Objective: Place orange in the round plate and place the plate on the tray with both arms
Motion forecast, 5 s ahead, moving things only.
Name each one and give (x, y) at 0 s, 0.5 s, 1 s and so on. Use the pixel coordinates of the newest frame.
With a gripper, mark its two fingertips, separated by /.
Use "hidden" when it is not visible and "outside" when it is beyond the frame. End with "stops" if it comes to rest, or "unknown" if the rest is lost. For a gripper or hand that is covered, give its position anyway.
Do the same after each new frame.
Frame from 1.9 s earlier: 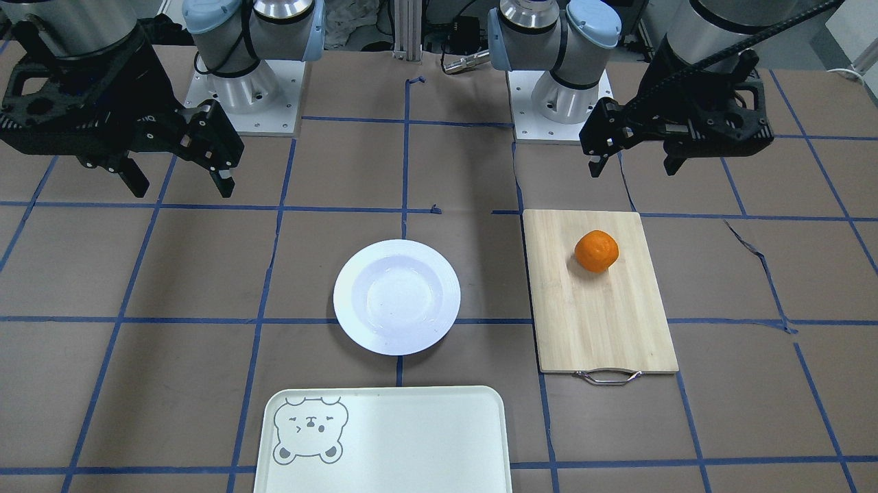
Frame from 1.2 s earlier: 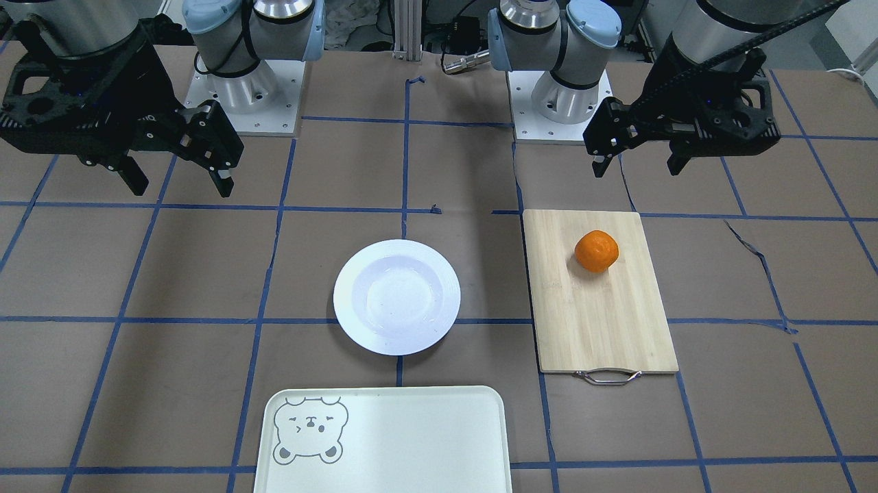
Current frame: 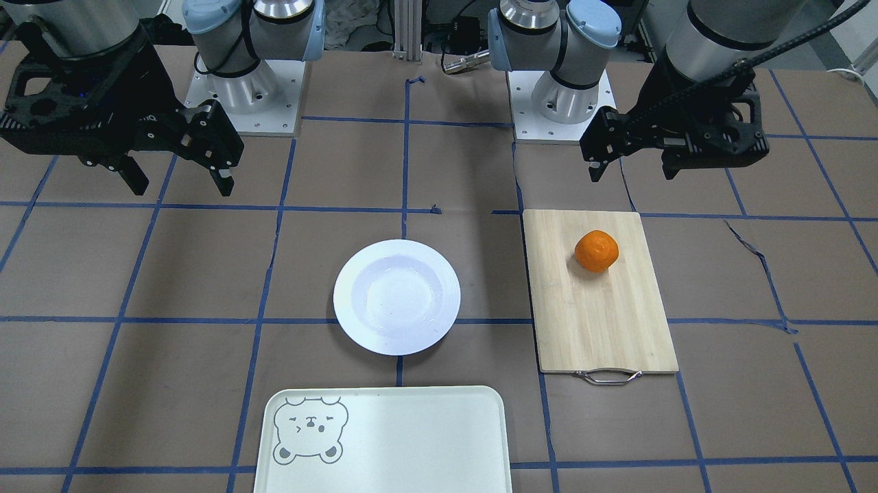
orange: (595, 251) (595, 251) (595, 251) (595, 253) (595, 262) (594, 271) (536, 274) (457, 275) (398, 285) (388, 289) (388, 288)
robot's left gripper: (661, 175)/(594, 178) (646, 199)/(593, 211) (629, 222)/(588, 242) (620, 237)/(584, 258) (611, 242)/(578, 259) (612, 261)/(581, 271) (533, 269)/(497, 278) (432, 265)/(398, 278) (414, 271)/(379, 285) (432, 278)/(384, 291) (520, 251)/(461, 255)
robot's right gripper: (226, 191)/(148, 190) (227, 191)/(148, 190) (227, 191)/(148, 190) (227, 191)/(149, 190) (227, 191)/(149, 190) (227, 191)/(149, 190) (227, 191)/(149, 190) (227, 191)/(149, 190) (227, 191)/(149, 191) (229, 193)/(151, 193) (257, 215)/(187, 219)

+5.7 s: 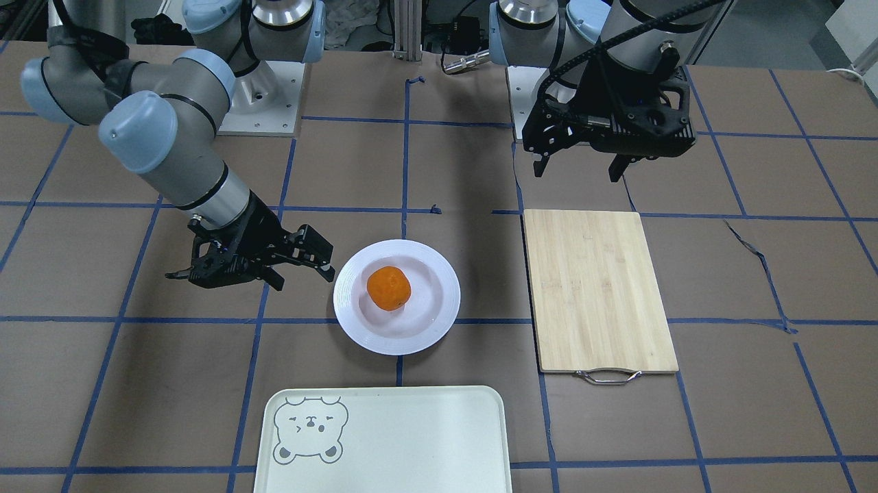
orange: (388, 288) (388, 288) (389, 288) (389, 288) (395, 287) (404, 287) (410, 286) stops
robot's right gripper: (330, 277)/(283, 285) (351, 289)/(310, 296) (366, 290)/(325, 296) (367, 290)/(328, 297) (370, 291)/(333, 296) (374, 292)/(341, 296) (374, 293)/(346, 296) (371, 295)/(349, 297) (366, 296)/(355, 297) stops

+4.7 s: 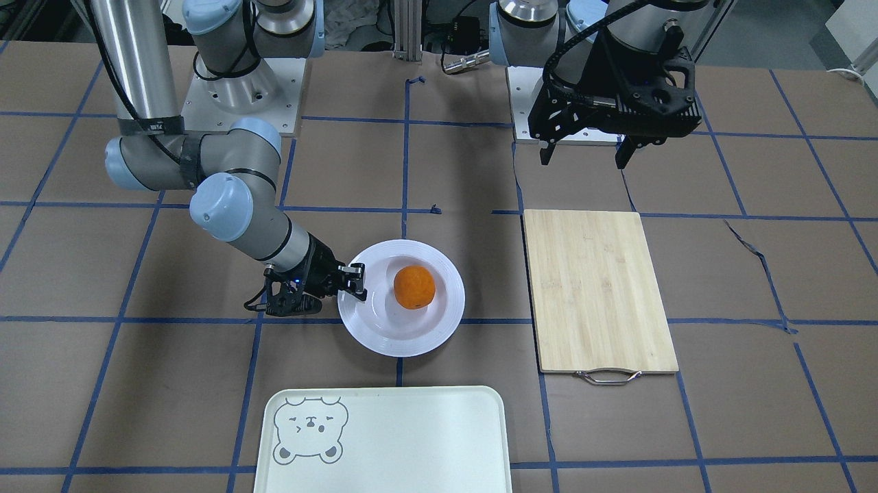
orange: (414, 286) (413, 298) (416, 320) (418, 326) (418, 350) (415, 421) (408, 458) (397, 458) (387, 457) stops
white round plate: (401, 299) (396, 305) (393, 318) (391, 325) (389, 350) (383, 415) (381, 450) stops
robot's right gripper: (364, 296)/(358, 297) (360, 300)/(358, 300) (356, 314)/(354, 314) (357, 312)/(354, 312) (347, 337)/(344, 337) (338, 427)/(336, 427) (340, 448)/(338, 447) (336, 446)/(327, 445) (305, 456)/(259, 450) (244, 403)/(183, 400) (261, 264)/(188, 263)

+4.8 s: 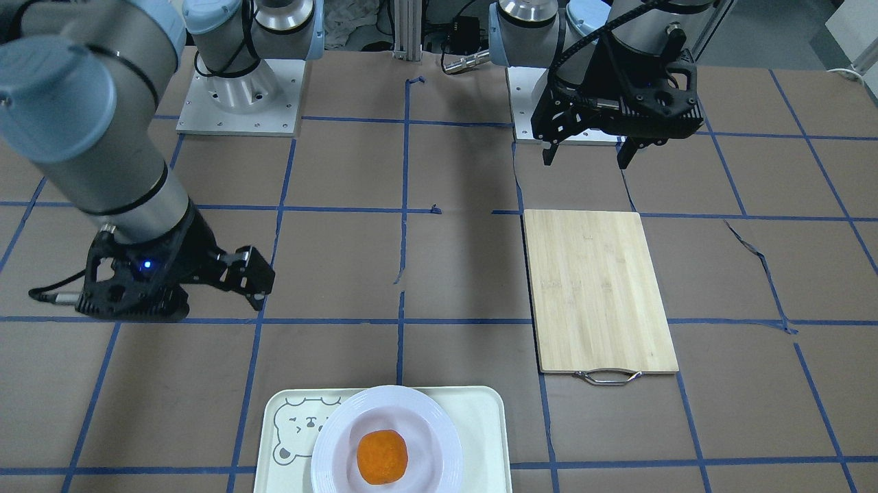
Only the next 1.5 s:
robot's right gripper: (257, 307)/(187, 305) (257, 190)/(180, 193) (248, 178)/(168, 182) (246, 180)/(166, 183)

